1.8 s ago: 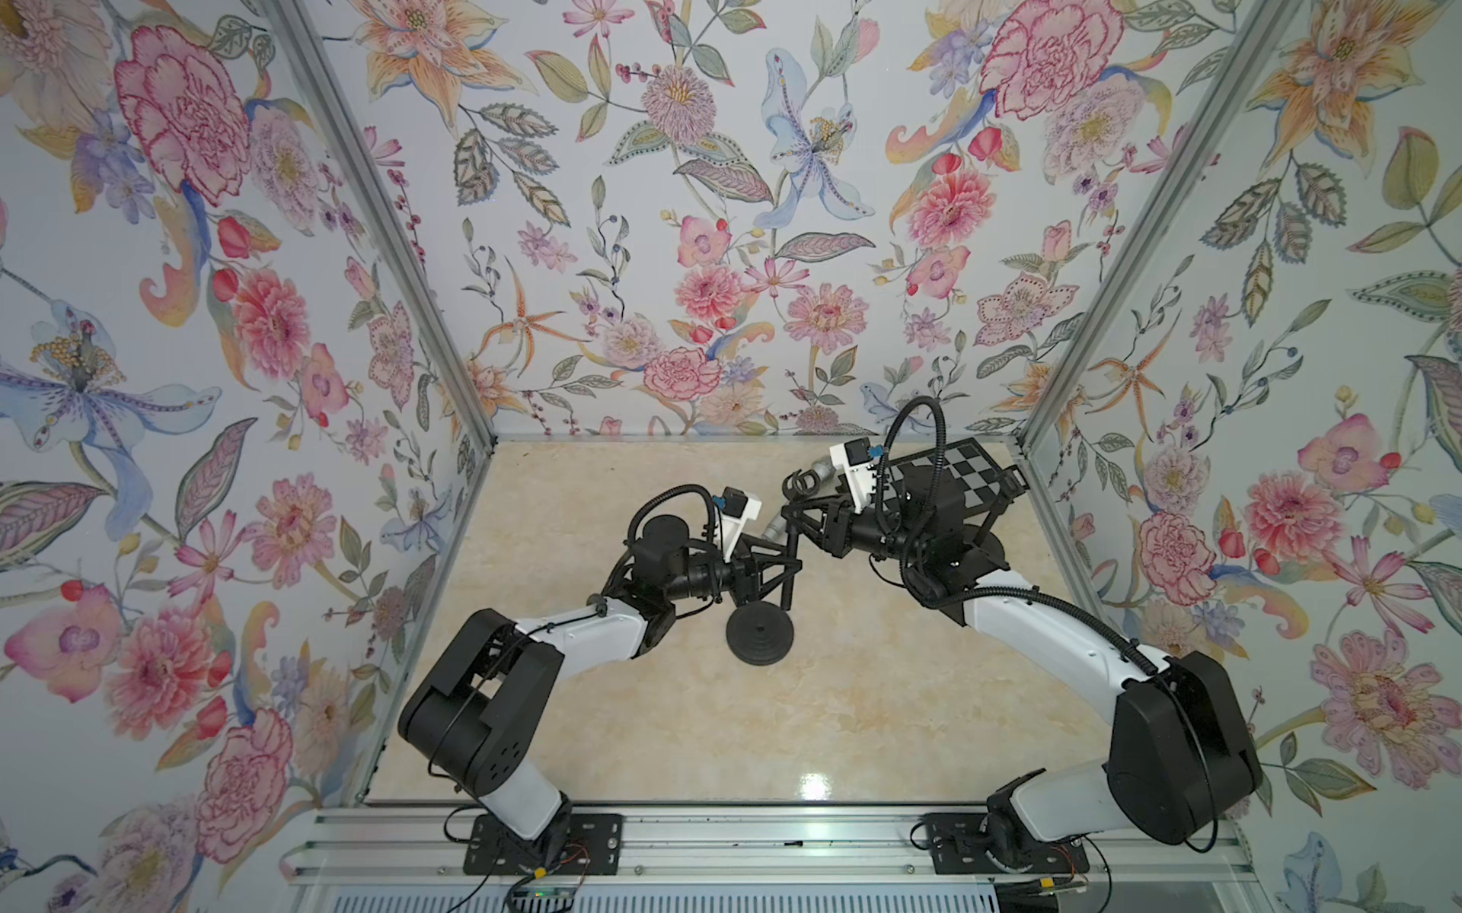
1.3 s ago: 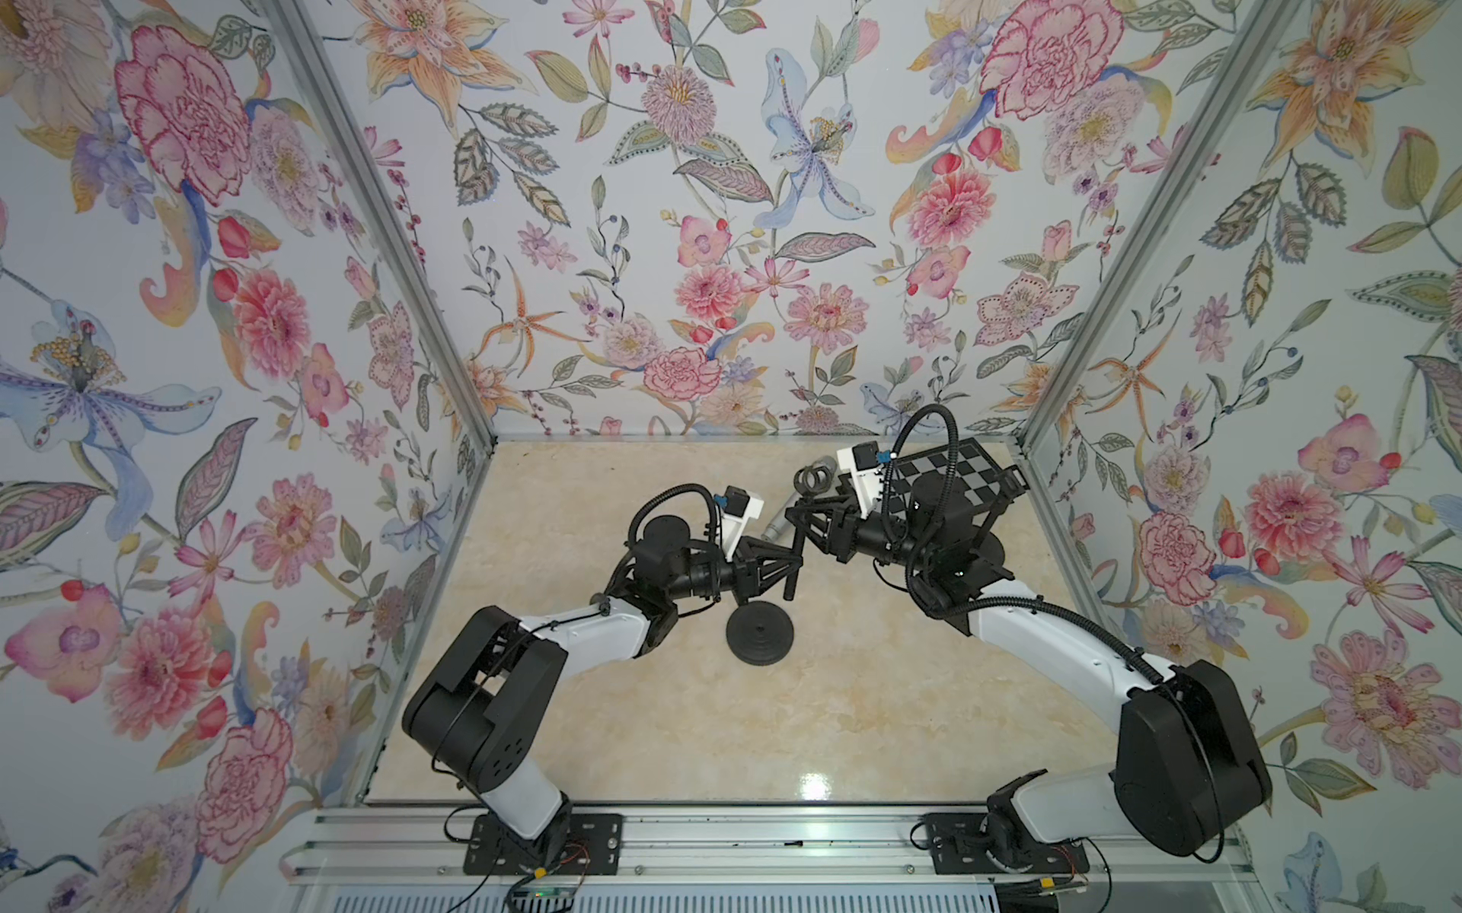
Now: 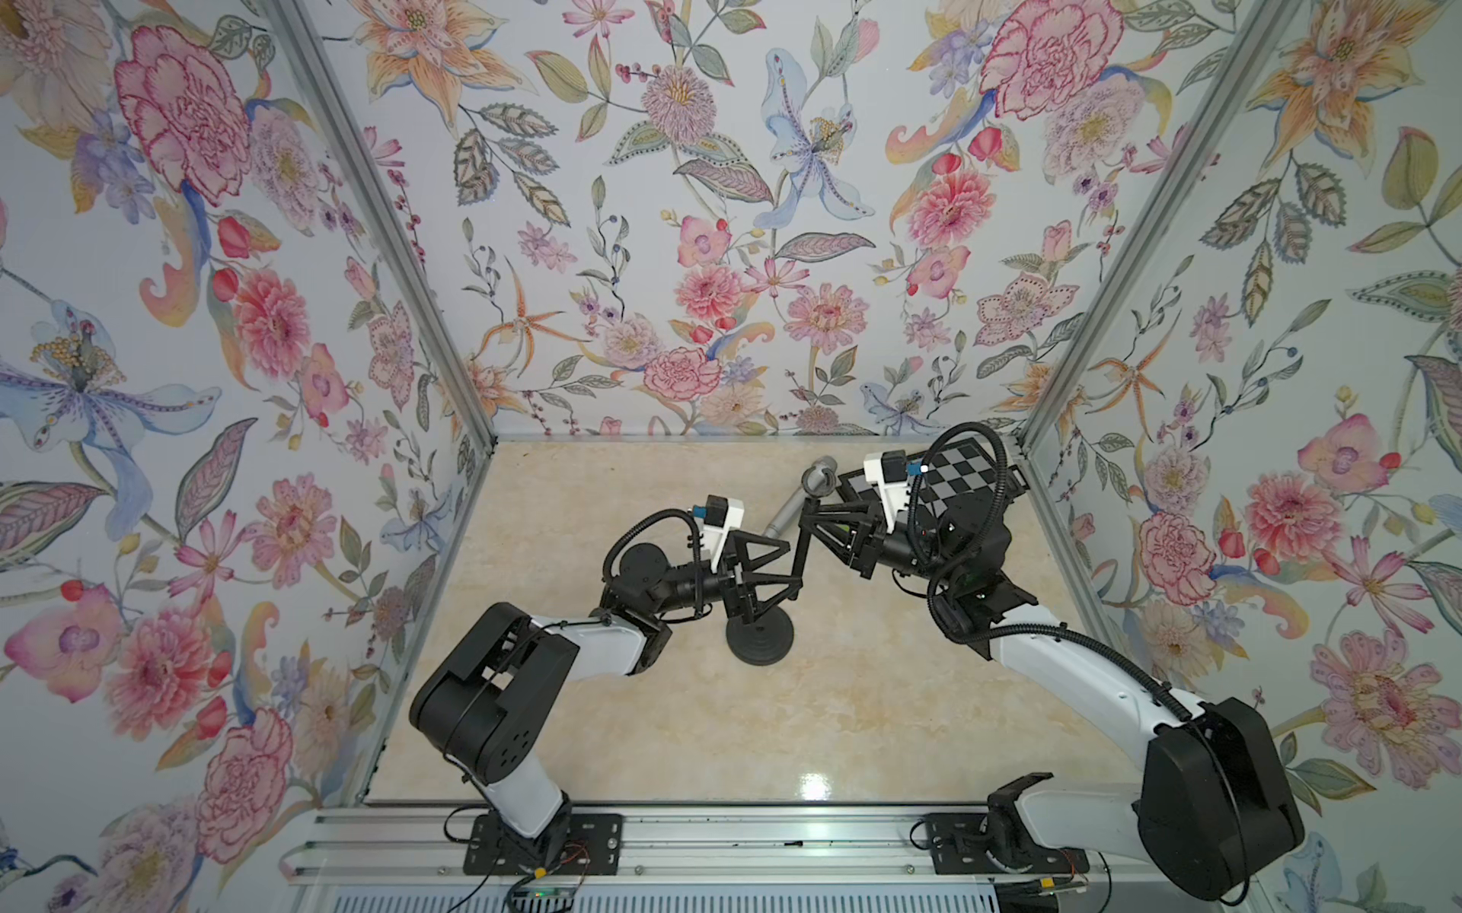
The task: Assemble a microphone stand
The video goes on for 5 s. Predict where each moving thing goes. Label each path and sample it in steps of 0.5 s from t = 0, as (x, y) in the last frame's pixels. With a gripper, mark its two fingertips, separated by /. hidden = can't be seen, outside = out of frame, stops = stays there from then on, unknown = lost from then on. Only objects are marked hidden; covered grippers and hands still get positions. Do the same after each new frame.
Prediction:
round black stand base: (761, 632) (761, 632) (761, 632) (761, 634) (761, 635) (768, 636) (780, 634) (786, 633) (787, 640) (788, 646) (779, 651)
black stand pole with microphone clip: (806, 539) (786, 560) (768, 581) (765, 591) (767, 591) (780, 597) (785, 593) (791, 594) (792, 600) (793, 605) (779, 607)
robot's left gripper: (789, 546)/(800, 579) (742, 575)/(774, 621) (745, 594)/(772, 636) (754, 597)/(773, 625) (752, 595)/(772, 624) (767, 599)/(784, 626) (789, 609)/(802, 633) (798, 608)/(803, 616) (804, 607)/(809, 614) (798, 622)/(802, 630) (787, 625)/(791, 633)
robot's right gripper: (804, 519)/(808, 512) (770, 567)/(779, 558) (759, 576)/(768, 566) (758, 590)/(766, 580) (761, 591)/(769, 581) (774, 601)/(783, 591) (777, 596)/(787, 587) (789, 595)/(798, 585) (796, 592)/(805, 582) (795, 622)/(802, 598) (781, 615)/(781, 601)

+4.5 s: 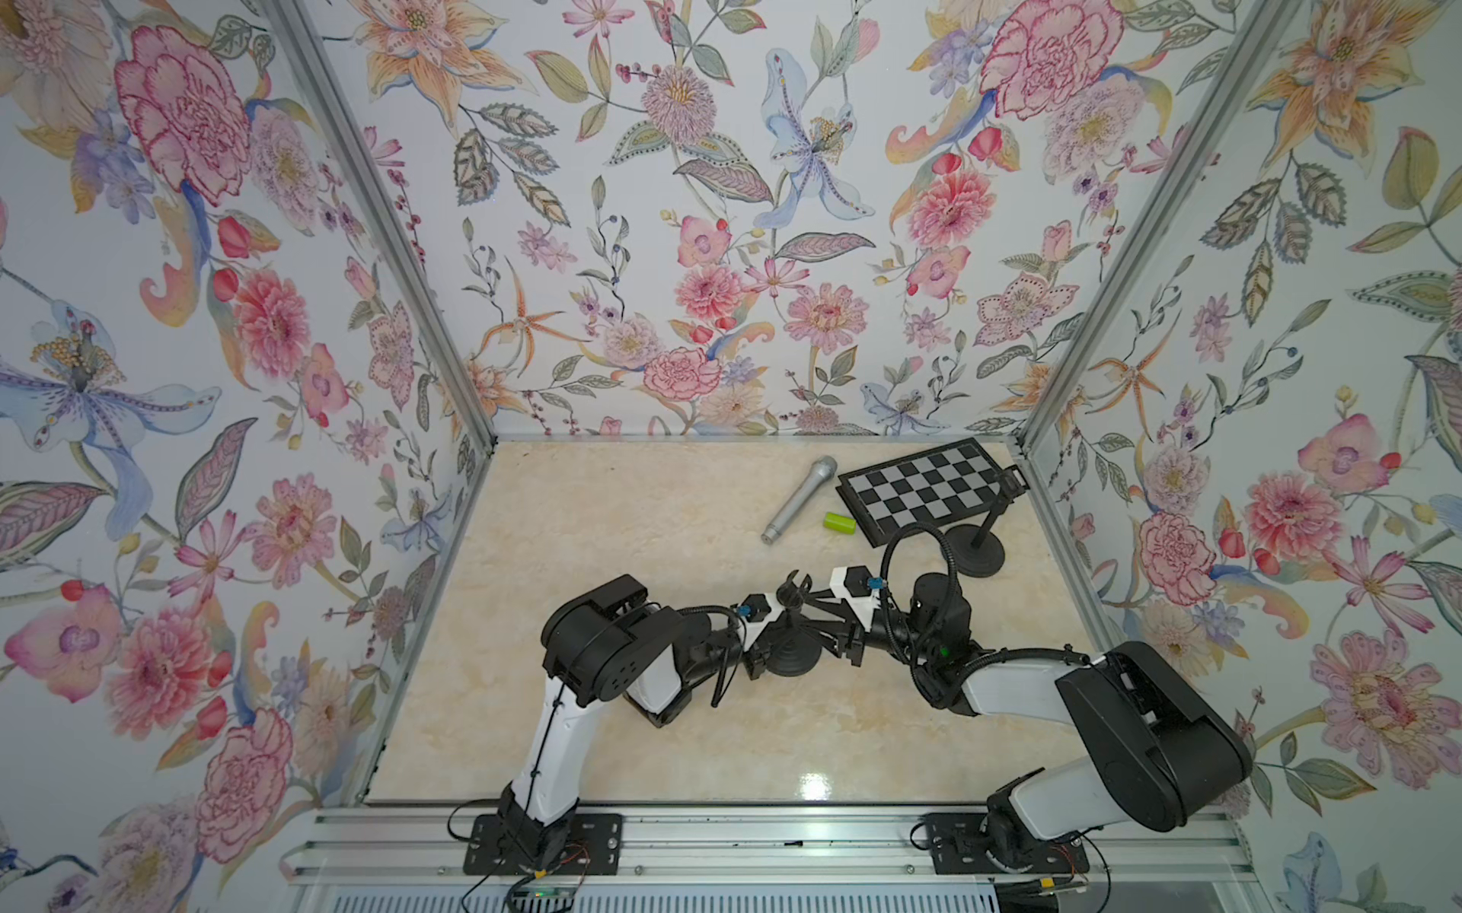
robot's right gripper: (795, 622)/(802, 598) (781, 615)/(781, 601) (766, 612)/(767, 598) (761, 602)/(772, 593) (768, 612)/(781, 598) (783, 622)/(786, 597) (774, 599)/(780, 590) (776, 614)/(790, 597) (781, 603)/(783, 594) (771, 595)/(781, 588) (771, 618)/(779, 597)

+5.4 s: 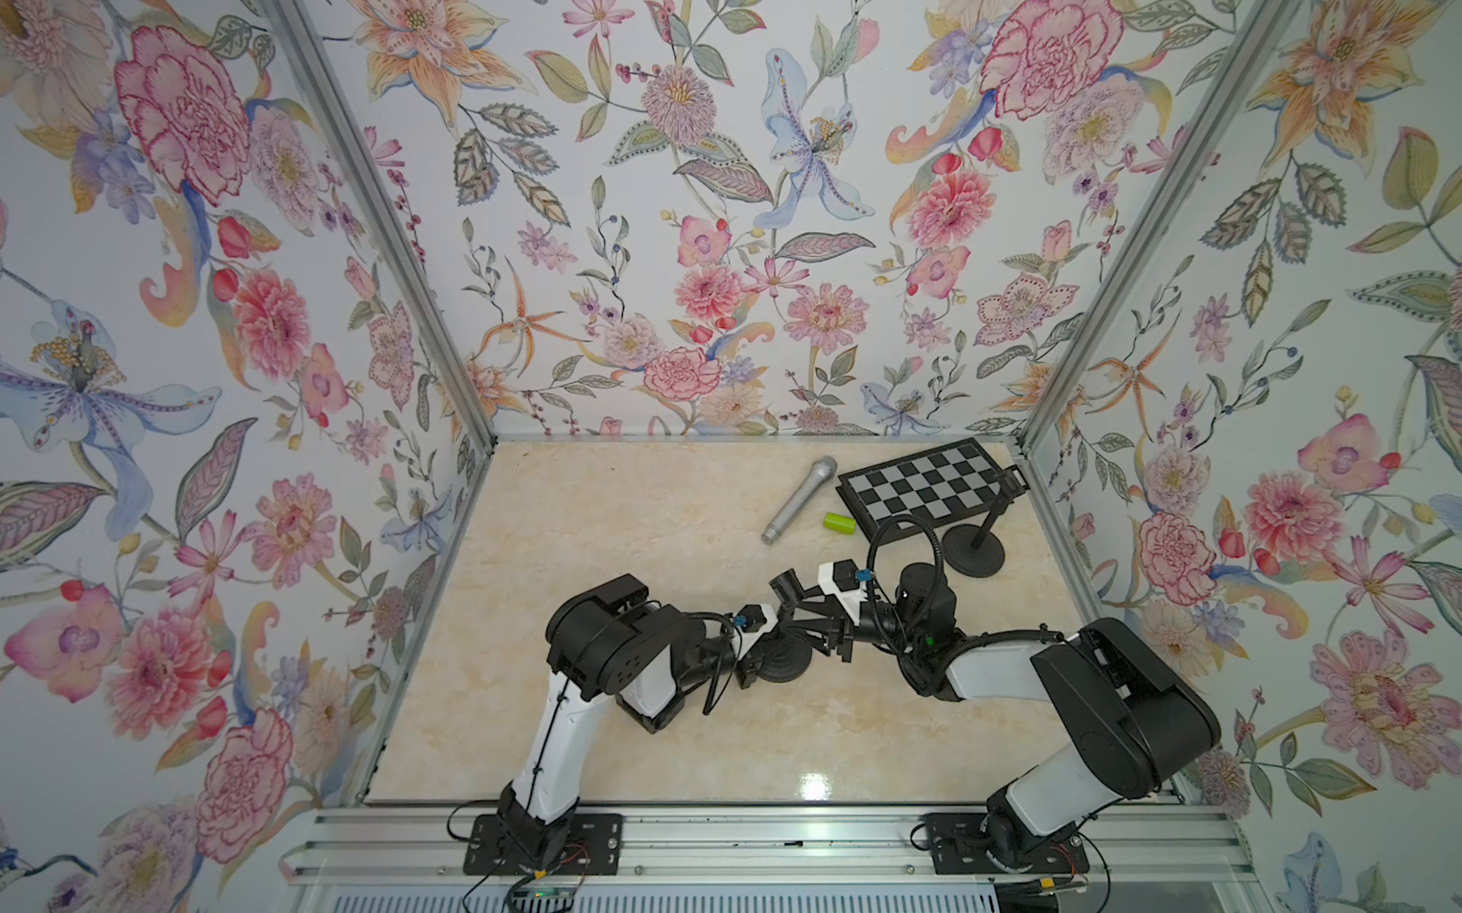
robot's right gripper: (780, 625)/(784, 602) (783, 615)/(785, 600) (772, 601)/(781, 593) (785, 631)/(798, 602) (787, 608)/(789, 599) (777, 601)/(787, 594) (785, 613)/(794, 591) (782, 599)/(783, 596) (770, 594)/(780, 588) (770, 616)/(775, 592) (777, 609)/(780, 597)

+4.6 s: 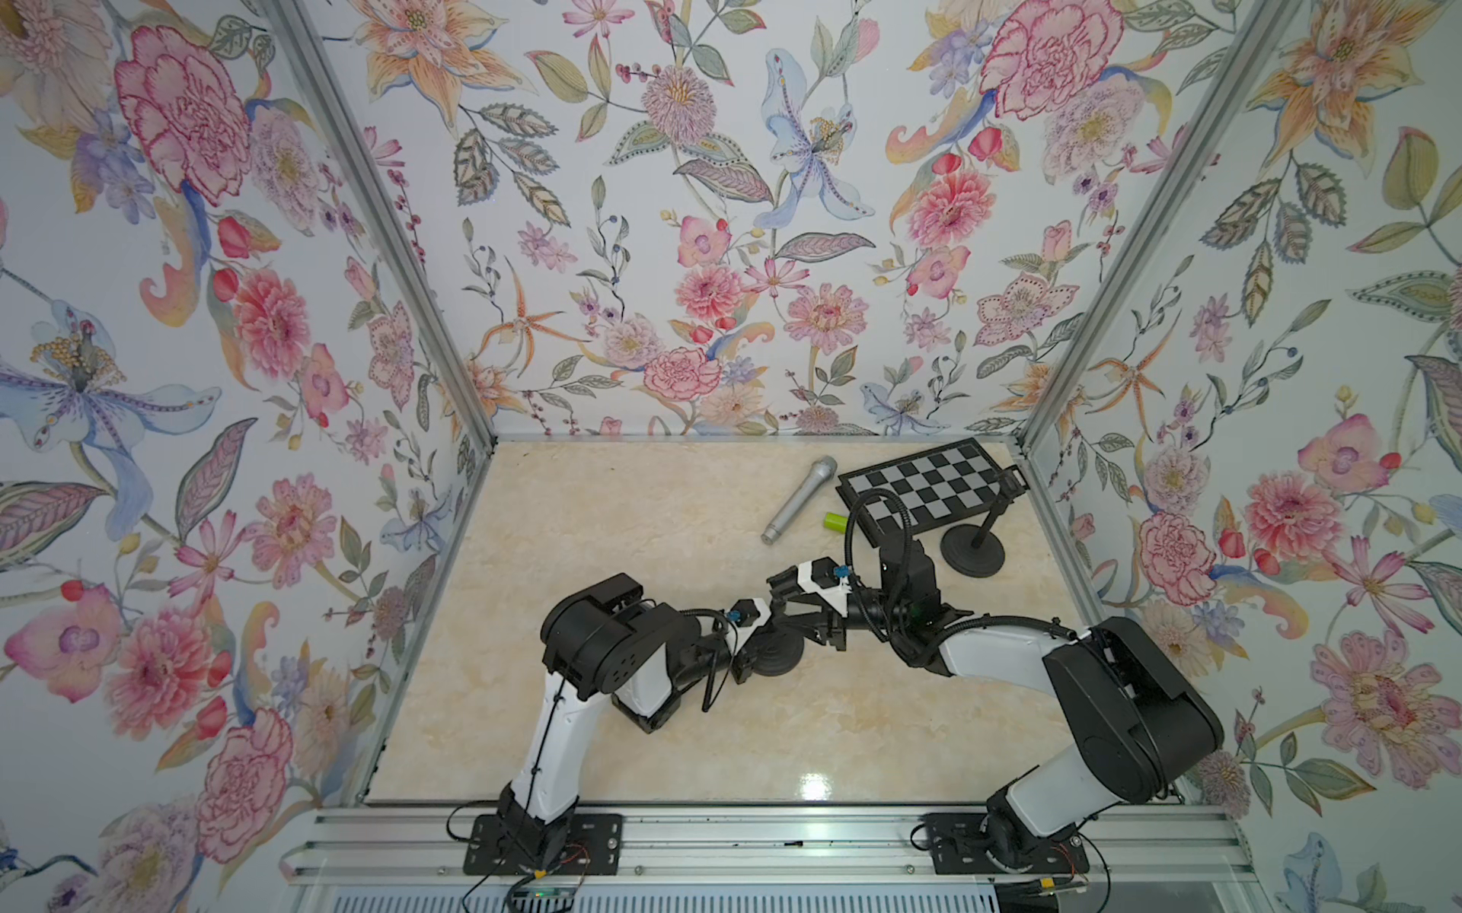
robot's right gripper: (774, 621)/(776, 597) (776, 606)/(781, 595) (770, 601)/(783, 591) (778, 613)/(784, 585) (764, 590)/(772, 582) (776, 602)/(790, 582) (775, 599)/(777, 587) (760, 586)/(770, 579) (770, 599)/(778, 582) (765, 588)/(769, 579) (762, 583)/(778, 575)

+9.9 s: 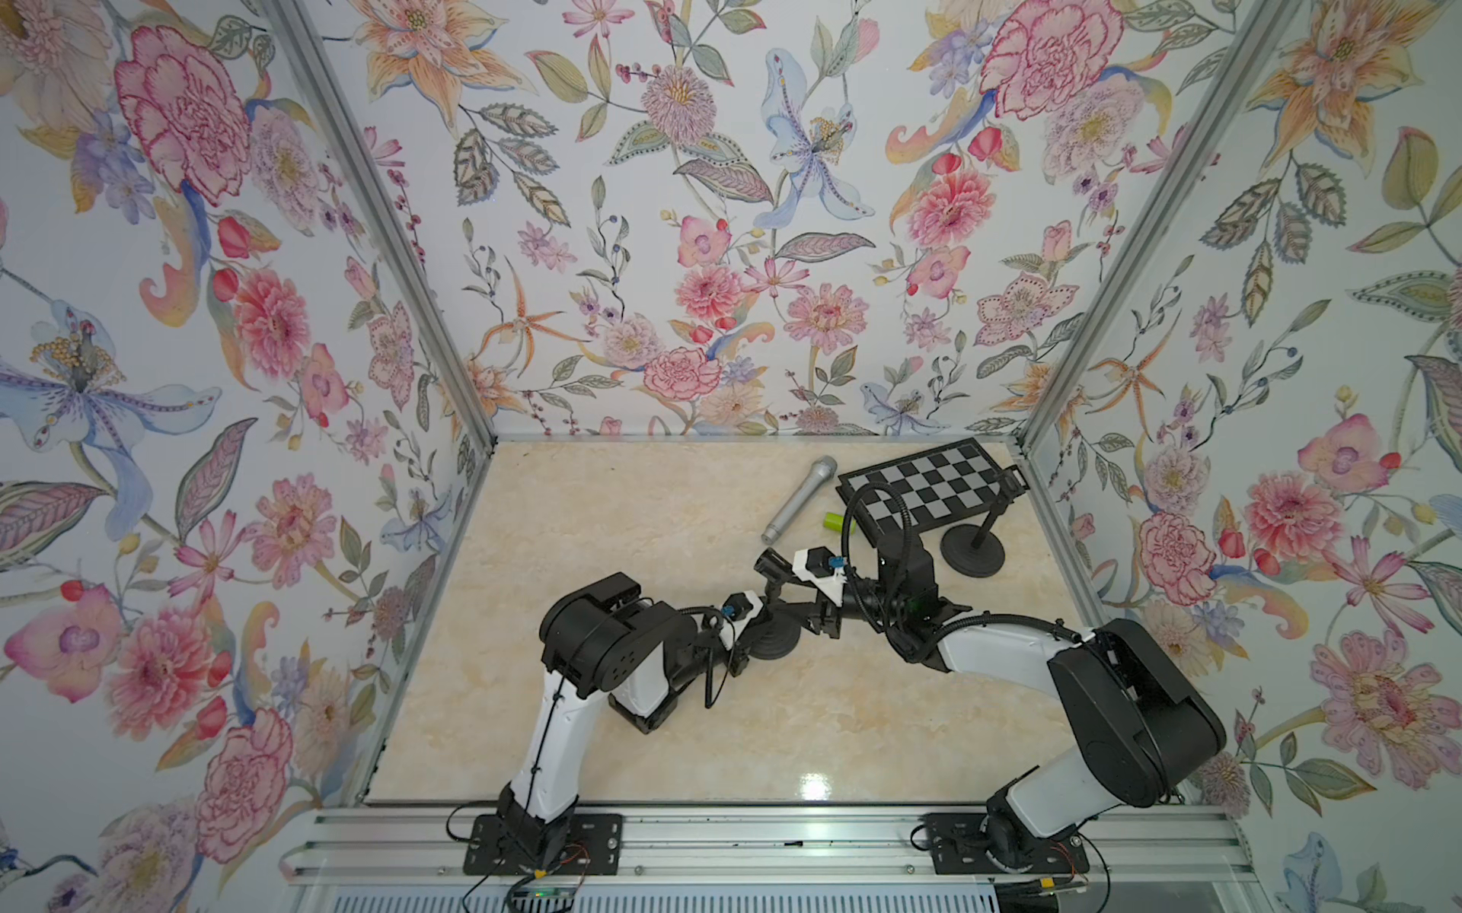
robot's right gripper: (769, 606)/(775, 577) (769, 598)/(771, 570) (759, 576)/(763, 568) (752, 591)/(768, 571) (759, 599)/(762, 568) (757, 580)/(759, 568) (755, 579)/(766, 572) (772, 593)/(783, 566) (768, 582)/(771, 571) (764, 596)/(765, 596) (783, 591)/(795, 571)

